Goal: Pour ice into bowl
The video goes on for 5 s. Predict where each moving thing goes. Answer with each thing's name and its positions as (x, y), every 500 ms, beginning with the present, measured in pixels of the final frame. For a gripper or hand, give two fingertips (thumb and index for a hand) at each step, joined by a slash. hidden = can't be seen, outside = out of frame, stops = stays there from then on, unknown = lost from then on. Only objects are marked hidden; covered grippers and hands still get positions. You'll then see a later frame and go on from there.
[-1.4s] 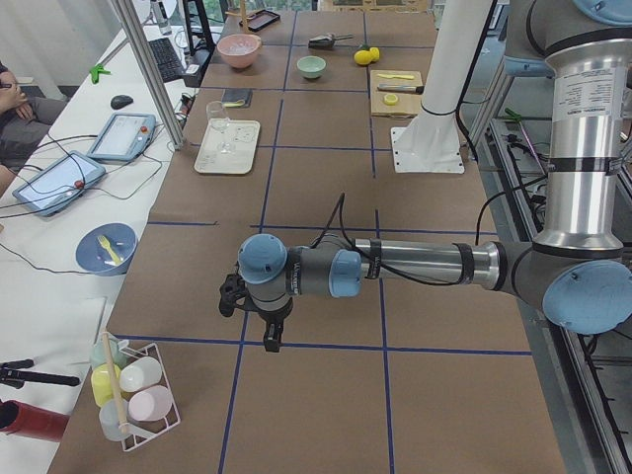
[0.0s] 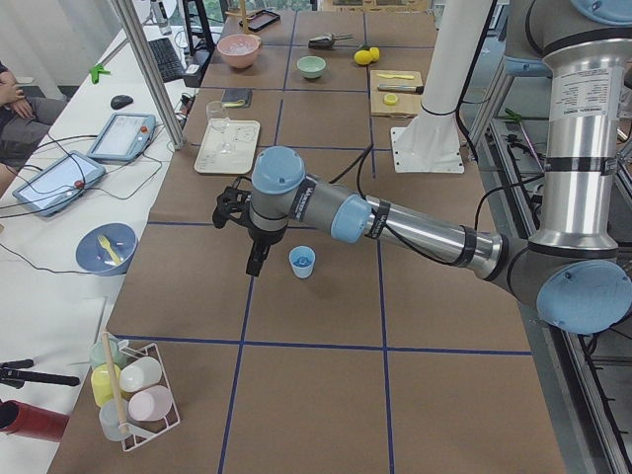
green bowl: (311, 67) (311, 67) (311, 67) (311, 67) (311, 67) (310, 68) (310, 69) (308, 84) (307, 116) (307, 145) (307, 169)
robot's left gripper: (255, 271)/(268, 239) (273, 247)/(283, 217) (288, 250)/(297, 222) (286, 248)/(294, 221) (289, 246)/(298, 219) (290, 248)/(298, 222) (296, 249)/(302, 224) (302, 253)/(307, 228) (313, 254)/(315, 230) (321, 261)/(321, 237) (317, 265)/(317, 241)
robot's right gripper: (315, 5)/(316, 1) (309, 23)/(312, 18) (311, 51)/(314, 44) (316, 61)/(319, 54) (317, 64)/(320, 57) (316, 65)/(316, 64) (317, 64)/(317, 64) (311, 79)/(311, 78) (314, 112)/(315, 112) (316, 140)/(316, 140) (315, 161)/(315, 161)

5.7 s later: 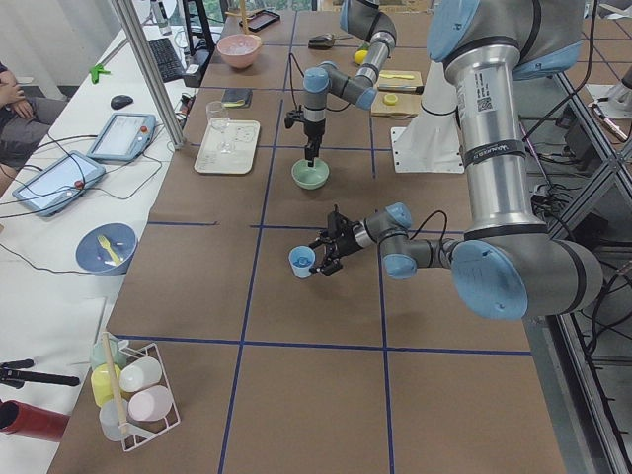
light blue cup: (302, 262) (302, 262) (302, 262) (302, 262) (298, 238) (293, 215) (289, 195) (289, 187) (289, 179) (290, 173) (292, 169)
robot's left gripper: (310, 270)/(310, 248) (305, 274)/(304, 252) (304, 278)/(303, 255) (303, 278)/(302, 258) (295, 263)/(295, 248) (288, 236)/(291, 222) (285, 204)/(291, 194) (282, 194)/(289, 188) (280, 185)/(286, 185) (288, 177)/(293, 180) (288, 168)/(292, 179)
robot's right gripper: (313, 166)/(317, 157) (306, 162)/(313, 149) (306, 154)/(313, 141) (311, 140)/(316, 127) (314, 126)/(319, 114) (318, 120)/(321, 109) (320, 115)/(323, 105) stops

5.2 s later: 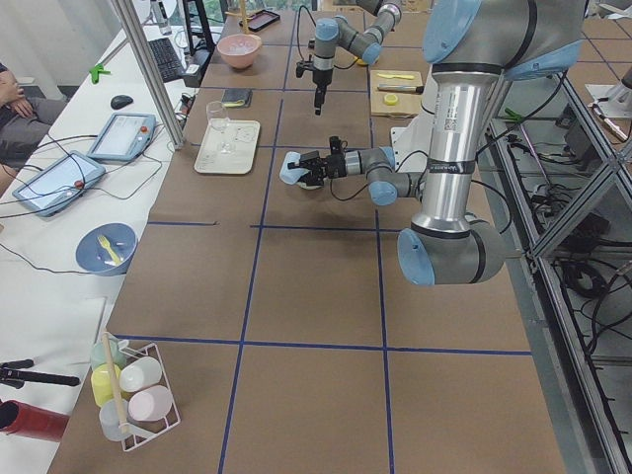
light blue cup: (292, 168) (293, 167) (293, 165) (294, 164) (294, 164) (295, 158) (296, 154) (300, 158) (298, 176) (295, 195) (293, 213)
robot's left gripper: (288, 167)/(291, 180) (288, 164)/(291, 179) (288, 159)/(290, 177) (289, 156)/(290, 175) (289, 156)/(291, 175) (290, 151)/(291, 169) (290, 147)/(294, 164) (292, 156)/(300, 169) (291, 177)/(301, 181) (289, 205)/(298, 199) (286, 235)/(293, 222)
robot's right gripper: (320, 115)/(323, 104) (320, 113)/(323, 103) (320, 113)/(323, 103) (320, 113)/(323, 103) (320, 113)/(324, 103) (320, 113)/(324, 103) (320, 113)/(324, 104) (320, 113)/(324, 104) (321, 115)/(326, 106) (325, 122)/(330, 112) (317, 148)/(323, 139)

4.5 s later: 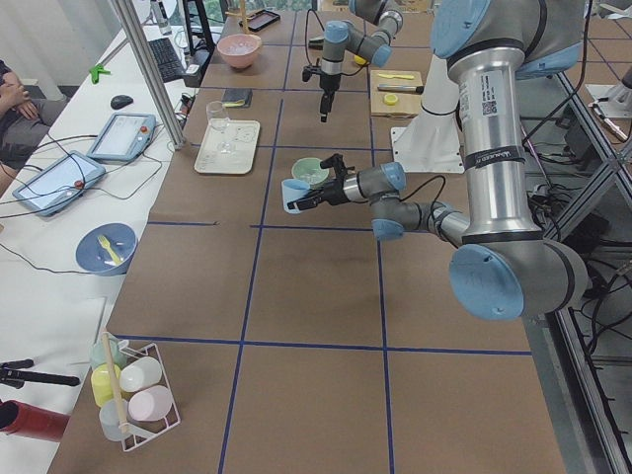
light blue cup: (295, 196) (293, 214) (291, 232) (291, 242) (292, 246) (291, 251) (289, 256) (289, 260) (294, 261) (298, 262) (299, 263)
green bowl: (310, 173) (310, 173) (310, 173) (309, 172) (307, 170) (304, 159) (300, 130) (299, 110) (300, 101) (302, 92) (306, 86)
robot's left gripper: (288, 206)/(297, 200) (286, 236)/(293, 222) (286, 252)/(292, 238) (289, 256)/(295, 241) (291, 257)/(297, 242) (291, 269)/(296, 253) (288, 273)/(291, 256) (288, 273)/(291, 256) (292, 275)/(295, 258) (298, 279)/(302, 256) (309, 275)/(315, 252)
robot's right gripper: (325, 122)/(329, 113) (317, 149)/(323, 140) (313, 163)/(320, 153) (312, 168)/(317, 161) (314, 166)/(314, 166) (308, 153)/(308, 152) (306, 121)/(306, 120) (307, 100)/(307, 100) (310, 90)/(310, 89) (308, 85)/(308, 84) (306, 81)/(306, 81)

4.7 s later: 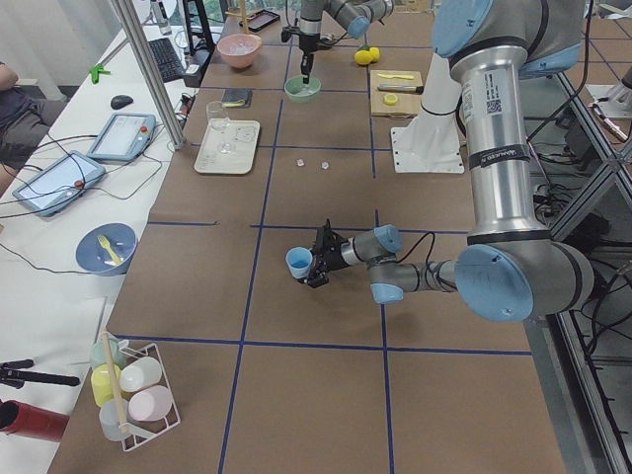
green bowl: (302, 89) (307, 85) (312, 82) (317, 75) (320, 61) stops
hand on the right: outside outside outside (22, 87)/(27, 93) (45, 115)/(51, 123) stops
robot's left gripper: (299, 280)/(304, 257) (315, 273)/(322, 250) (325, 253)/(333, 231) (292, 233)/(304, 214) (265, 218)/(281, 201) (253, 220)/(271, 203) (240, 225)/(259, 209) (232, 232)/(253, 215) (224, 253)/(246, 230) (241, 288)/(258, 260) (266, 320)/(278, 287)
robot's right gripper: (308, 84)/(308, 83) (306, 81)/(306, 81) (309, 80)/(309, 80) (322, 70)/(322, 70) (322, 54)/(322, 54) (323, 52)/(323, 52) (323, 54)/(323, 50) (318, 41)/(316, 29) (316, 15)/(314, 6) (316, 4)/outside (316, 3)/outside

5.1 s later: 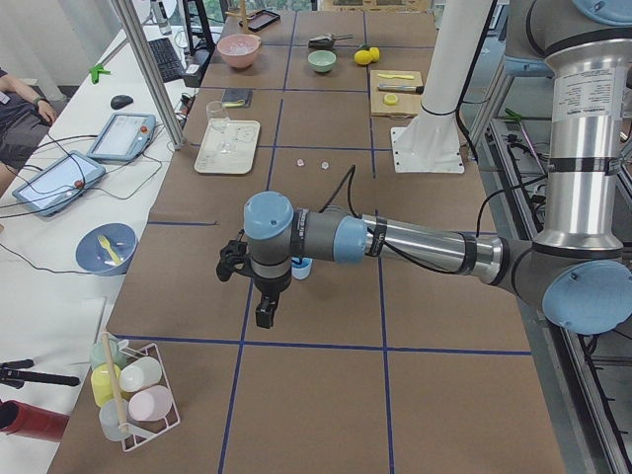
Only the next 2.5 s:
robot's left gripper: (270, 325)/(281, 292) (282, 352)/(292, 317) (278, 349)/(288, 314) stops

